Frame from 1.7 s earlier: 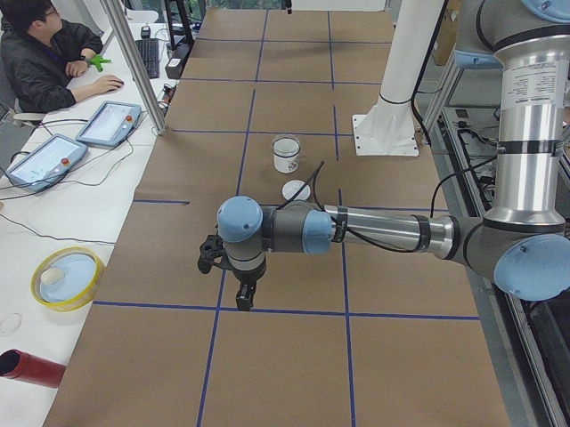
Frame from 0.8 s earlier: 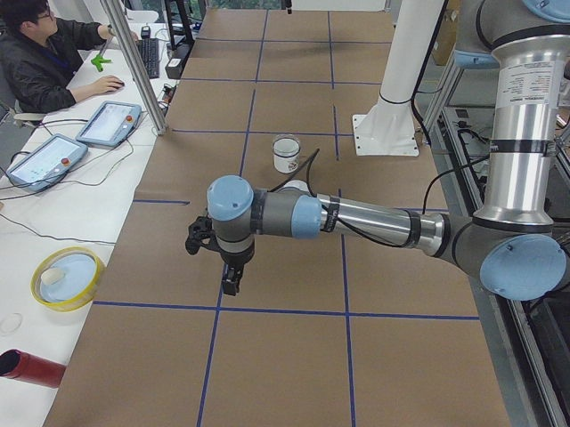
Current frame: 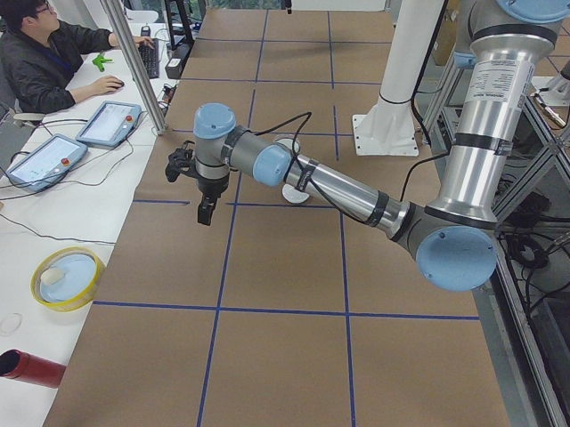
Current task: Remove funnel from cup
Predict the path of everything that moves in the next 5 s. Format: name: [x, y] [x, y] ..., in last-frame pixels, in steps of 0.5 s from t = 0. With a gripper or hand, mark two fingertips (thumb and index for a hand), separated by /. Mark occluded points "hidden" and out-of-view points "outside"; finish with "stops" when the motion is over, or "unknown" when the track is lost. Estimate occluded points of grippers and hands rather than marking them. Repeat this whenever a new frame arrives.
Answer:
clear funnel: [286, 145] [286, 145] [286, 145] [286, 145] [286, 145] [287, 143] [288, 139] [256, 141] [217, 145] [190, 150] [195, 160]
robot's left gripper: [207, 225]/[217, 200] [236, 182]/[239, 160] [262, 153]/[259, 135] [283, 141]/[279, 127] [288, 143]/[285, 133] [287, 139]/[287, 138] [288, 130]/[288, 130] [262, 113]/[262, 112] [210, 118]/[209, 117] [180, 141]/[179, 140] [188, 151]/[187, 151]

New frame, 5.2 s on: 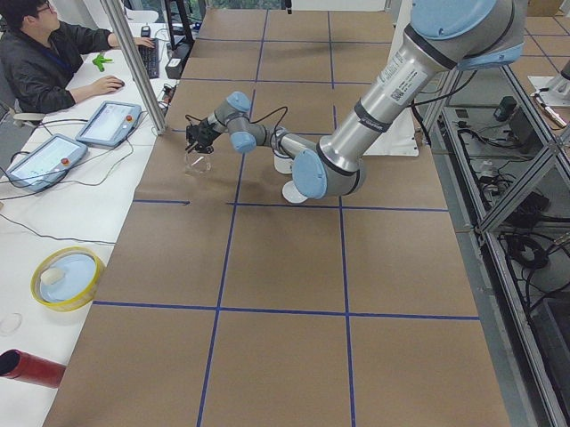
white round lid: [296, 191] [296, 191] [296, 191] [296, 191] [296, 191] [296, 191] [296, 190] [296, 178] [297, 165] [296, 155] [289, 148]
hand on the left: [142, 45]/[153, 46] [139, 48]/[150, 51] [137, 51]/[147, 56] [127, 50]/[135, 56] [117, 46]/[125, 51] [126, 44]/[136, 48] [132, 43]/[143, 45] [135, 43]/[146, 45] [138, 43]/[150, 44] [131, 46]/[141, 47] [97, 56]/[103, 60]
hand on the right: [114, 78]/[124, 83] [114, 78]/[124, 83] [114, 78]/[124, 83] [114, 78]/[124, 83] [114, 78]/[124, 83] [114, 78]/[124, 83] [114, 78]/[124, 82] [112, 76]/[121, 79] [109, 74]/[119, 75] [100, 67]/[110, 67] [73, 48]/[82, 47]
robot's left gripper: [190, 153]/[189, 152] [200, 159]/[190, 144] [224, 151]/[217, 131] [256, 161]/[257, 141] [287, 183]/[287, 164] [297, 194]/[296, 177] [299, 193]/[298, 180] [298, 188]/[298, 181] [297, 173]/[297, 166] [298, 146]/[298, 139] [290, 137]/[289, 132]

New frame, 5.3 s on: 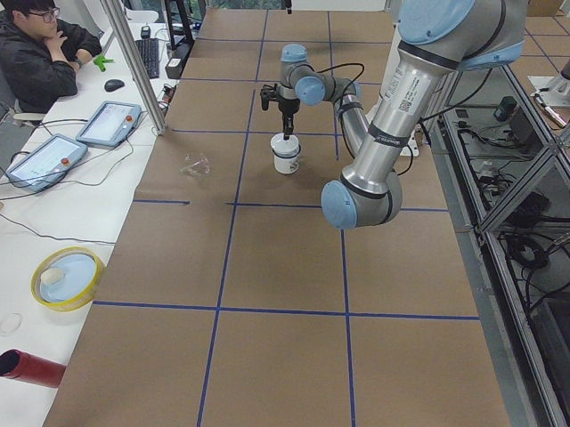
hand on the right: [55, 35]/[63, 33] [56, 37]/[65, 34] [58, 39]/[66, 36] [59, 41]/[68, 37] [56, 43]/[65, 40] [55, 45]/[63, 42] stops
robot's left gripper: [287, 140]/[286, 135] [287, 142]/[286, 136] [288, 142]/[287, 136] [288, 143]/[287, 137] [288, 144]/[288, 138] [288, 144]/[288, 138] [288, 146]/[287, 132] [262, 169]/[268, 151] [240, 238]/[253, 215] [263, 301]/[274, 272] [276, 317]/[284, 286]

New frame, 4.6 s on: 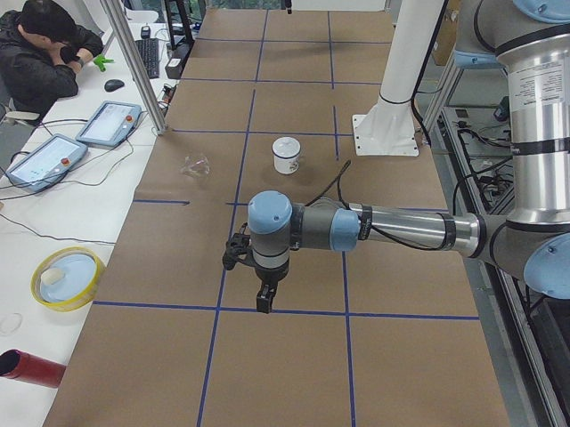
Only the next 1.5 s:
robot's left gripper: [268, 309]/[279, 279] [276, 317]/[285, 286] [273, 312]/[282, 281] [271, 309]/[281, 278]

